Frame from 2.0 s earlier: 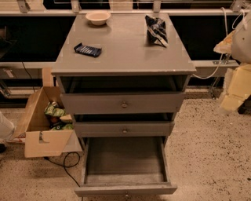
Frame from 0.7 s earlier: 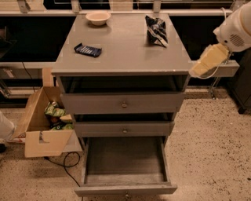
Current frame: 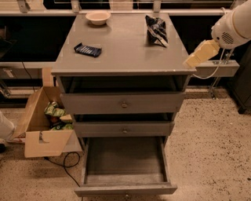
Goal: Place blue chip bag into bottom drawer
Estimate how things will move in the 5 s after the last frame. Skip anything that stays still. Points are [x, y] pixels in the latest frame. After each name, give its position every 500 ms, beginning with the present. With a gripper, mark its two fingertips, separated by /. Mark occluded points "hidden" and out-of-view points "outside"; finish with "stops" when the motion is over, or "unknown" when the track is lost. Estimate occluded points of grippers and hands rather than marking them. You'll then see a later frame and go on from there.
blue chip bag: [156, 31] [156, 31] [156, 31] [156, 31] [156, 31] [156, 31] [156, 31] [156, 30] [159, 26] [172, 22] [176, 22]
robot gripper: [185, 65]/[212, 28] [172, 58]/[196, 27] [160, 49]/[184, 24] [149, 41]/[169, 22] [142, 38]/[160, 21] [141, 37]/[157, 21] [145, 34]/[155, 21] [151, 31]/[157, 24] [163, 26]/[166, 22] [180, 22]/[183, 19] [186, 24]/[189, 19]

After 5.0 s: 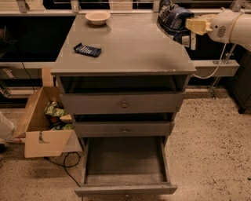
blue chip bag: [176, 22] [174, 27] [167, 38] [161, 66] [155, 99] [153, 103] [149, 115] [136, 139] [131, 150] [131, 154] [129, 159]
robot gripper: [186, 24]/[189, 19] [185, 27]/[188, 22] [180, 39]/[184, 33] [176, 66]/[179, 59] [168, 96]/[171, 89] [165, 101]/[168, 93] [161, 113]/[163, 105] [146, 136]/[148, 129] [141, 147]/[142, 141] [140, 152]/[140, 146] [136, 157]/[138, 152]

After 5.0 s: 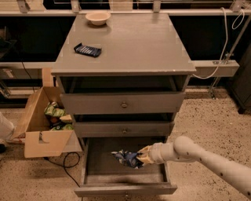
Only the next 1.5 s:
blue chip bag: [129, 159] [127, 162] [127, 167] [128, 173]
robot gripper: [136, 157]/[138, 152] [134, 160]/[135, 155] [132, 163]/[135, 154] [132, 167]/[137, 152]

